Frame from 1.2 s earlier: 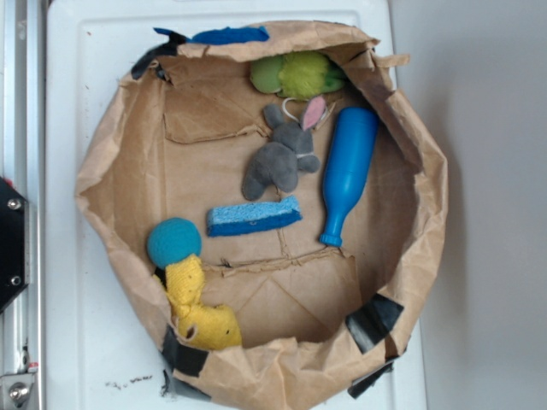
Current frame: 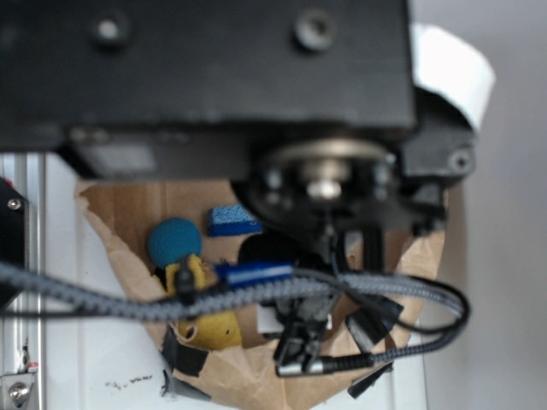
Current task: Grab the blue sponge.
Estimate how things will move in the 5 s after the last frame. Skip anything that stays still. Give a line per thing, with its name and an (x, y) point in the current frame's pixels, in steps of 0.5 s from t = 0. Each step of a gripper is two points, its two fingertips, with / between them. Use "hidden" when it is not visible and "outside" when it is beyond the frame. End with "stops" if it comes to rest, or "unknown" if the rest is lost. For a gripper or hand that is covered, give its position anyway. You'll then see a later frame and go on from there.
blue sponge: (254, 217) (254, 217) (254, 217) (254, 217) (254, 217) (254, 217) (254, 217) (254, 217) (254, 219) (251, 212) (232, 167)
black robot gripper: (291, 278)/(295, 175) (284, 270)/(287, 175) (277, 262)/(278, 175) (270, 254)/(270, 175) (269, 250)/(263, 178) (267, 247)/(256, 182) (256, 245)/(247, 184) (244, 242)/(239, 187) (257, 241)/(254, 203) (256, 232)/(251, 197) (232, 190)/(227, 151)

